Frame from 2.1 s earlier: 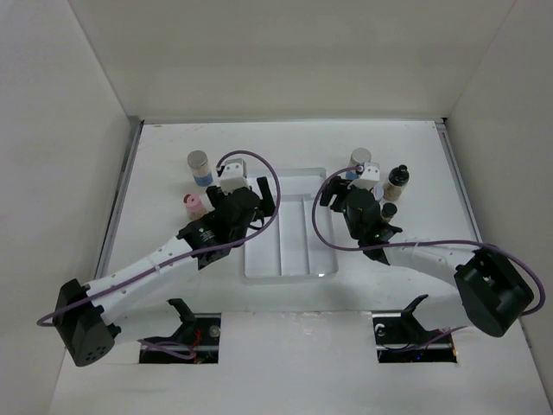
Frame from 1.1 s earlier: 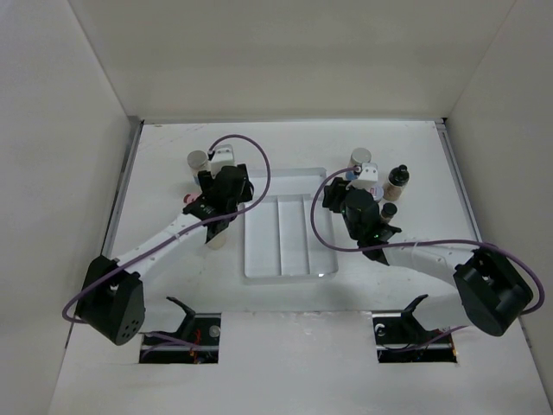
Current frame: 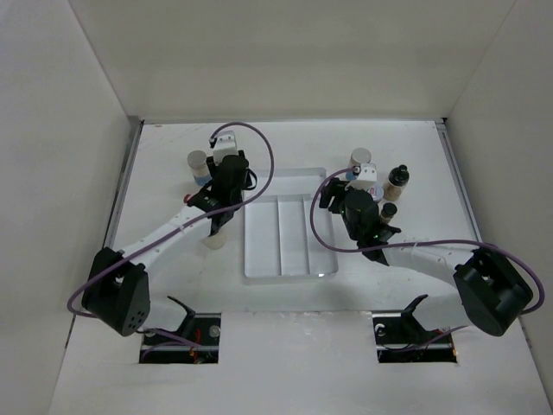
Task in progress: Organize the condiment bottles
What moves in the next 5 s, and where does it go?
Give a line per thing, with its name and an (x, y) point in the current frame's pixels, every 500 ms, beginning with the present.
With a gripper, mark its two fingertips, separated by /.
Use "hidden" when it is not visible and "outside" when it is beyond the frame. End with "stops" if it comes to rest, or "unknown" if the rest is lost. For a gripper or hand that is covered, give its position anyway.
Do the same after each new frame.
small dark spice jar: (387, 214) (387, 214) (387, 214) (387, 214) hidden hidden (387, 214) (387, 214) hidden (314, 177) (276, 178)
robot's left gripper: (228, 172)/(241, 170) (259, 175)/(272, 174) (254, 176)/(266, 175) (245, 175)/(266, 173) (238, 178)/(264, 175) (251, 202)/(255, 201) (254, 218)/(273, 218) (257, 218)/(276, 218) (258, 218)/(278, 219) (247, 215)/(265, 217) (241, 208)/(257, 213)
robot's right gripper: (322, 187)/(341, 188) (325, 186)/(344, 187) (326, 186)/(346, 188) (326, 185)/(346, 187) (334, 184)/(347, 186) (362, 179)/(383, 186) (380, 202)/(406, 212) (381, 206)/(399, 213) (386, 199)/(400, 204) (305, 160)/(319, 160) (270, 171)/(283, 170)

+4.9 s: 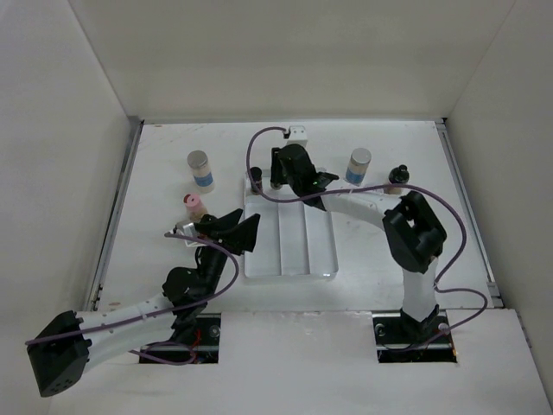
short jar with white lid: hidden (373, 198) (373, 198) (373, 198) (369, 199) (367, 198) (345, 186) (294, 175) stops
robot's left gripper: (241, 208)/(258, 213) (237, 207)/(255, 211) (236, 207)/(254, 210) (241, 209)/(261, 213) (267, 225)/(288, 235) (267, 222)/(288, 232) (261, 217)/(281, 226) (254, 214)/(274, 221) (252, 213)/(273, 220) (247, 211)/(267, 217) (228, 195)/(244, 192)
robot's right gripper: (273, 168)/(286, 167) (272, 171)/(285, 170) (267, 174)/(285, 171) (289, 162)/(309, 161) (361, 179)/(389, 186) (363, 191)/(384, 195) (340, 179)/(361, 181) (288, 167)/(307, 165) (288, 172)/(308, 171) (291, 167)/(316, 167) (324, 183)/(331, 184)

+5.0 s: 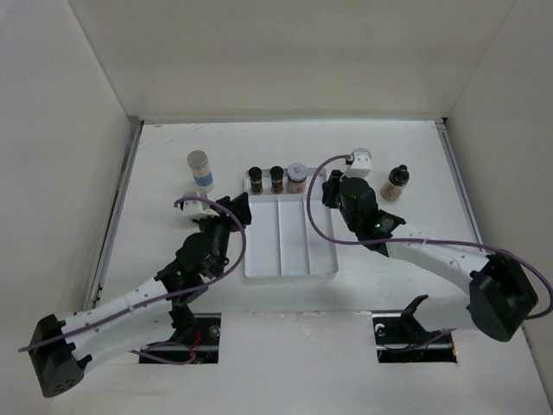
pink-capped bottle: (194, 208) hidden hidden hidden hidden hidden (288, 136) (316, 163) (318, 168) (318, 173) (318, 176)
robot's left gripper: (228, 195)/(244, 192) (182, 183)/(203, 173) (185, 199)/(203, 190) (180, 198)/(198, 188) (183, 201)/(199, 193) (186, 195)/(199, 188) (243, 132)/(260, 127) (317, 154)/(331, 155) (309, 154)/(323, 155) (308, 164)/(321, 165) (304, 166)/(327, 169)
robot's right gripper: (323, 184)/(331, 184) (321, 195)/(341, 195) (320, 193)/(342, 193) (320, 193)/(343, 193) (319, 193)/(343, 193) (320, 193)/(344, 193) (358, 186)/(365, 188) (362, 185)/(380, 192) (362, 184)/(382, 192) stops

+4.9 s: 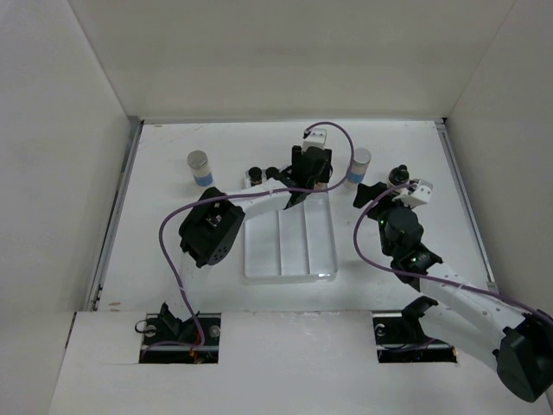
robot's left gripper: (306, 166)/(323, 169) (303, 162)/(331, 166) (217, 138)/(243, 129) (175, 166)/(200, 153) (187, 158)/(209, 147) (188, 163)/(210, 152) (194, 168)/(217, 158) (197, 170)/(214, 164) (200, 150)/(220, 144) (268, 176)/(290, 178) (287, 191)/(306, 194)
robot's right gripper: (361, 183)/(384, 193) (362, 183)/(385, 192) (366, 188)/(371, 190) (350, 189)/(375, 196) (346, 190)/(370, 196) (345, 190)/(370, 196) (345, 190)/(370, 196) (344, 190)/(370, 196) (343, 190)/(370, 196) (353, 184)/(375, 192) (366, 185)/(373, 188)

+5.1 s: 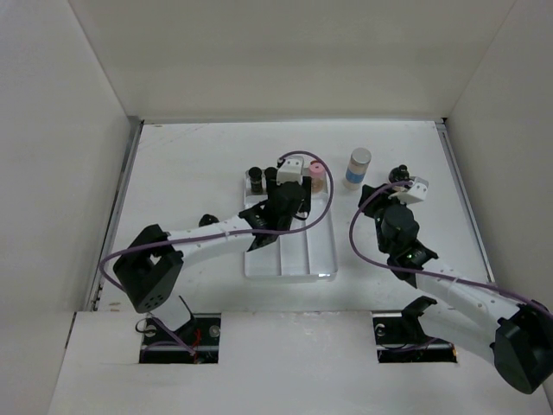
blue-label shaker with silver lid: (357, 168) (357, 168) (357, 168) (357, 168) (357, 168) (358, 169) (363, 175) (320, 213) (297, 242) stops
robot's left gripper: (285, 189)/(304, 191) (280, 190)/(300, 192) (271, 181)/(304, 182) (262, 193)/(274, 195) (266, 209)/(291, 217) (263, 211)/(290, 217) (264, 212)/(291, 218) (257, 208)/(284, 212) (238, 204)/(266, 203) (217, 203)/(248, 196) (191, 221)/(222, 211)
robot's right gripper: (365, 185)/(373, 188) (358, 183)/(379, 192) (363, 186)/(373, 190) (345, 181)/(372, 188) (349, 157)/(377, 164) (346, 155)/(372, 160) (359, 163)/(378, 167) (315, 203)/(336, 199) (285, 238)/(305, 229) (279, 238)/(308, 227) (342, 188)/(353, 188)

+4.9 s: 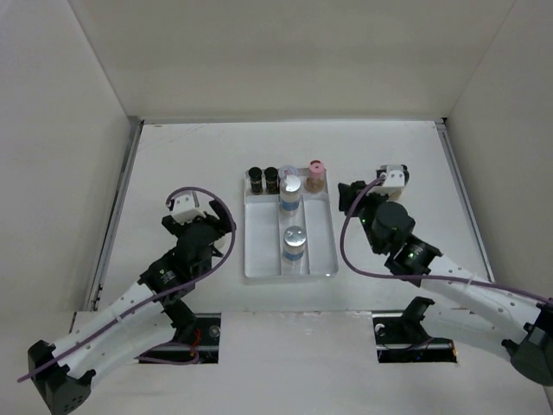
black-capped bottle of white powder: (212, 232) hidden hidden hidden hidden hidden (261, 205) stops
robot's left gripper: (193, 216)/(224, 206) (198, 227)/(229, 220) (199, 226)/(217, 220) (219, 206)/(239, 203) (247, 198)/(266, 198) (249, 196)/(271, 196) (230, 194)/(263, 190) (201, 228)/(230, 220) stops
robot's right gripper: (338, 184)/(350, 184) (324, 200)/(350, 198) (323, 200)/(350, 198) (323, 200)/(350, 198) (324, 200)/(351, 198) (326, 198)/(354, 197) (339, 196)/(352, 197) (360, 181)/(390, 189) (386, 173)/(412, 184) (389, 175)/(410, 184) (375, 174)/(395, 180)

